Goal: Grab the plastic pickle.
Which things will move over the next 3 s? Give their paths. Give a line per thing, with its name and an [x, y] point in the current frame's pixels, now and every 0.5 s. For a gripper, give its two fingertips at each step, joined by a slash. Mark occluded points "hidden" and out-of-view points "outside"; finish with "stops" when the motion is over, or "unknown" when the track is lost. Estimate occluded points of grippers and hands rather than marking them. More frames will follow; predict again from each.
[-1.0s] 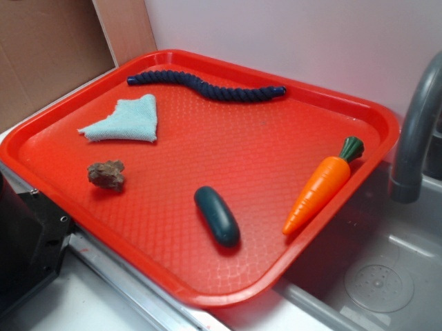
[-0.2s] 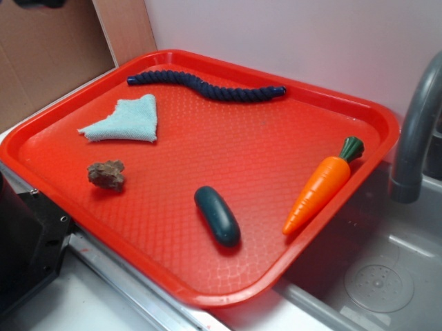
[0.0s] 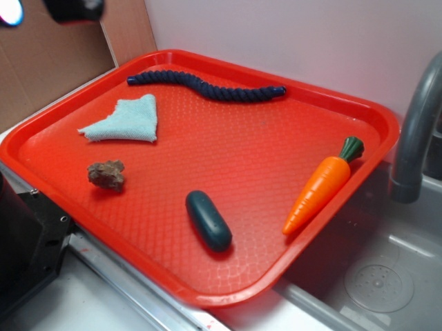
dark green plastic pickle: [209, 221] [209, 221] [211, 220] [210, 221] [208, 210] [180, 168] [137, 90]
robot's right gripper: [18, 25]/[83, 19] [94, 104]/[170, 84] [154, 174]/[222, 152] [178, 227]/[244, 213] [198, 229]/[243, 218] [172, 187]/[216, 179] [116, 60]/[159, 58]

